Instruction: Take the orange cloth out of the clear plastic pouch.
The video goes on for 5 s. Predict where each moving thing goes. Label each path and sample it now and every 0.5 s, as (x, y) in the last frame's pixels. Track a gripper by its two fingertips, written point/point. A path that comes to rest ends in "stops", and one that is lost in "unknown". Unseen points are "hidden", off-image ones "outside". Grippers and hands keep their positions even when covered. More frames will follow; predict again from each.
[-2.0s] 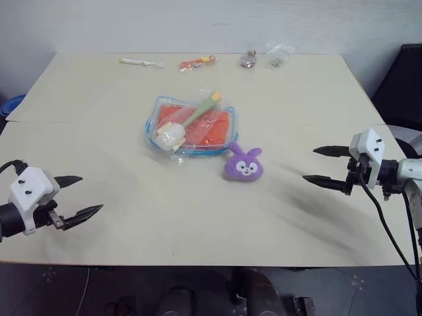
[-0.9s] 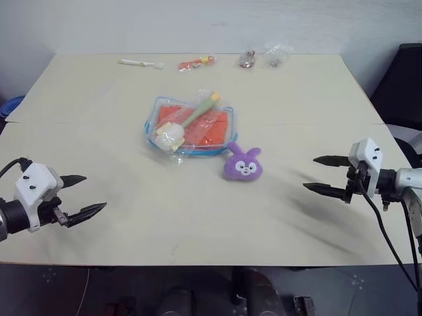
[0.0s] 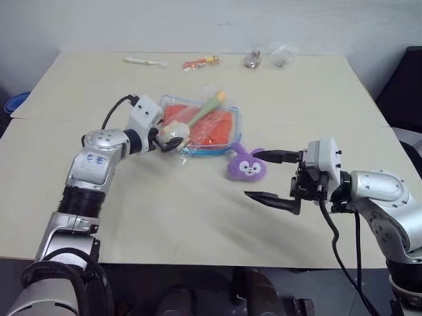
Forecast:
green brush in plastic wrapper: (187, 124) (192, 122) (124, 92) (34, 159) (32, 169) (30, 170) stops
clear pouch with blue trim: (193, 128) (193, 128) (193, 128) (193, 128) (193, 128) (193, 128) (193, 126) (192, 131) (189, 149) (186, 167) (181, 168)
orange cloth: (193, 126) (193, 126) (193, 126) (193, 126) (193, 126) (193, 126) (193, 125) (191, 130) (189, 149) (186, 167) (181, 168)
purple plush bunny charm: (244, 165) (244, 165) (244, 165) (244, 165) (244, 165) (244, 165) (244, 165) (245, 167) (247, 173) (249, 179) (243, 179)
left gripper: (166, 122)/(183, 138) (171, 122)/(186, 135) (109, 107)/(115, 109) (28, 171)/(32, 169) outside (108, 115)/(124, 147) (151, 125)/(155, 146) (157, 138)/(159, 144) (154, 161)/(155, 166) (151, 184)/(151, 188) (148, 185)/(147, 195)
right gripper: (253, 155)/(244, 192) (256, 150)/(245, 184) (251, 148)/(240, 182) (237, 144)/(232, 182) (237, 147)/(232, 184) (242, 146)/(235, 182) (248, 147)/(237, 182) (254, 151)/(244, 186) (262, 163)/(256, 199) (271, 175)/(269, 212) (272, 175)/(271, 213)

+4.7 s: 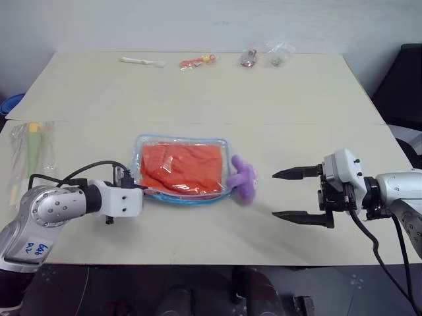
clear pouch with blue trim: (182, 169) (180, 167) (179, 166) (177, 166) (173, 167) stops
purple plush bunny charm: (244, 180) (242, 178) (241, 178) (239, 177) (235, 176) (240, 184) (227, 202) (220, 212) (224, 213) stops
left gripper: (148, 188)/(146, 192) (148, 183)/(148, 197) (148, 176)/(152, 204) (153, 168)/(160, 207) (161, 162)/(169, 200) (162, 162)/(170, 201) (163, 163)/(171, 201) (162, 165)/(170, 202) (164, 170)/(172, 208) (167, 174)/(174, 211) (167, 174)/(175, 211)
right gripper: (272, 176)/(272, 213) (272, 175)/(271, 212) (266, 170)/(262, 204) (254, 166)/(245, 190) (245, 168)/(234, 183) (249, 180)/(244, 186) (236, 197)/(233, 203) (229, 205)/(226, 216) (236, 204)/(231, 229) (239, 203)/(233, 231) (238, 200)/(233, 223)

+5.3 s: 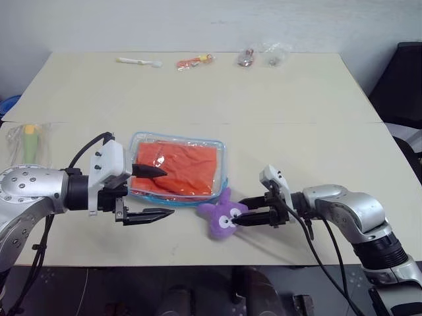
purple plush bunny charm: (224, 215) (224, 202) (223, 201) (219, 226) (214, 232) (214, 232) (212, 232) (212, 232) (211, 232) (214, 231) (221, 234)
left gripper: (168, 174)/(175, 211) (168, 173)/(175, 211) (168, 172)/(176, 209) (170, 172)/(177, 209) (173, 183)/(181, 219) (175, 208)/(186, 238) (172, 206)/(185, 237) (171, 204)/(184, 235) (171, 206)/(185, 234) (173, 214)/(188, 227) (183, 216)/(193, 225)
right gripper: (236, 203)/(231, 221) (237, 195)/(235, 205) (237, 194)/(236, 202) (231, 213)/(226, 229) (225, 202)/(224, 229) (229, 172)/(232, 202) (220, 181)/(223, 195) (212, 188)/(215, 198) (203, 190)/(210, 199) (205, 192)/(209, 195) (206, 191)/(210, 195)

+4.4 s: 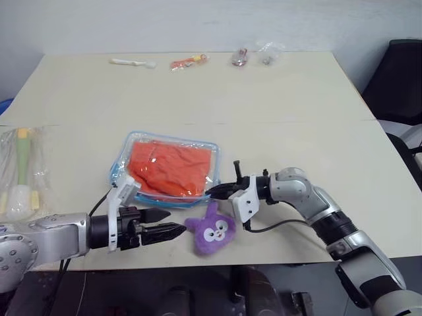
clear pouch with blue trim: (167, 171) (168, 170) (168, 170) (168, 170) (170, 170) (172, 170) (174, 170) (175, 169) (176, 170) (180, 169) (189, 166)
orange cloth: (169, 170) (169, 170) (169, 170) (169, 170) (171, 170) (174, 170) (175, 170) (176, 169) (178, 169) (181, 169) (189, 166)
purple plush bunny charm: (212, 231) (220, 233) (227, 235) (233, 237) (233, 237) (234, 239) (236, 239) (240, 238) (225, 226) (192, 220) (145, 216)
left gripper: (171, 213)/(187, 228) (181, 215)/(192, 225) (191, 218)/(197, 223) (194, 218)/(196, 220) (200, 207)/(198, 226) (224, 217)/(216, 237) (225, 231)/(214, 245) (231, 235)/(227, 241) (216, 226)/(214, 230) (182, 216)/(180, 220) (135, 212)/(134, 216)
right gripper: (205, 192)/(209, 196) (206, 191)/(209, 195) (206, 190)/(210, 194) (206, 190)/(211, 194) (208, 190)/(212, 194) (210, 192)/(214, 196) (211, 193)/(216, 197) (210, 192)/(215, 196) (213, 191)/(218, 195) (221, 189)/(225, 192) (231, 184)/(235, 188)

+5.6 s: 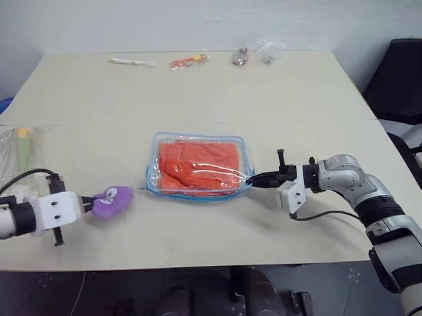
clear pouch with blue trim: (199, 167) (200, 167) (202, 168) (202, 168) (203, 168) (206, 169) (213, 166) (214, 165) (215, 164) (212, 161) (206, 155)
orange cloth: (199, 167) (201, 167) (202, 167) (203, 167) (203, 167) (206, 168) (211, 166) (213, 165) (214, 164) (211, 161) (204, 157)
purple plush bunny charm: (111, 202) (120, 206) (129, 209) (133, 207) (133, 206) (133, 208) (136, 210) (137, 210) (139, 211) stops
left gripper: (100, 198)/(99, 202) (122, 187)/(120, 202) (143, 175)/(142, 202) (159, 163)/(157, 195) (165, 165)/(164, 191) (172, 183)/(171, 188) (181, 177)/(180, 182) (184, 175)/(183, 180) (186, 174)/(185, 178) stops
right gripper: (245, 182)/(250, 185) (245, 180)/(247, 193) (244, 179)/(244, 201) (244, 180)/(242, 200) (242, 177)/(240, 198) (242, 180)/(240, 196) (237, 191)/(236, 195) (237, 183)/(233, 196) (237, 175)/(230, 197) (237, 169)/(225, 191) (232, 164)/(216, 187)

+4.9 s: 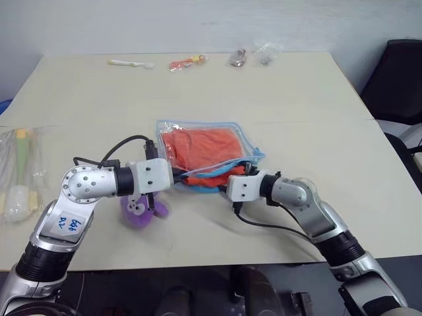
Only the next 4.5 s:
clear pouch with blue trim: (206, 155) (203, 155) (201, 157) (201, 155) (207, 152) (213, 148) (209, 146) (207, 147) stops
orange cloth: (204, 157) (201, 156) (198, 157) (198, 156) (204, 161) (207, 188) (262, 166) (314, 141) (334, 157) (354, 174)
purple plush bunny charm: (142, 209) (143, 208) (143, 208) (143, 208) (143, 207) (144, 205) (149, 204) stops
left gripper: (189, 172)/(188, 176) (189, 175)/(189, 179) (185, 178)/(184, 182) (185, 177)/(185, 181) (184, 166)/(185, 170) (186, 160)/(186, 163) (185, 167)/(187, 181) (181, 176)/(180, 208) (177, 170)/(175, 207) (173, 165)/(169, 206)
right gripper: (232, 164)/(217, 187) (229, 164)/(214, 186) (218, 157)/(211, 181) (218, 146)/(211, 171) (219, 165)/(218, 174) (229, 183)/(230, 187) (284, 139)/(289, 147) (340, 119)/(340, 132) (363, 151)/(353, 171) (385, 182)/(366, 211)

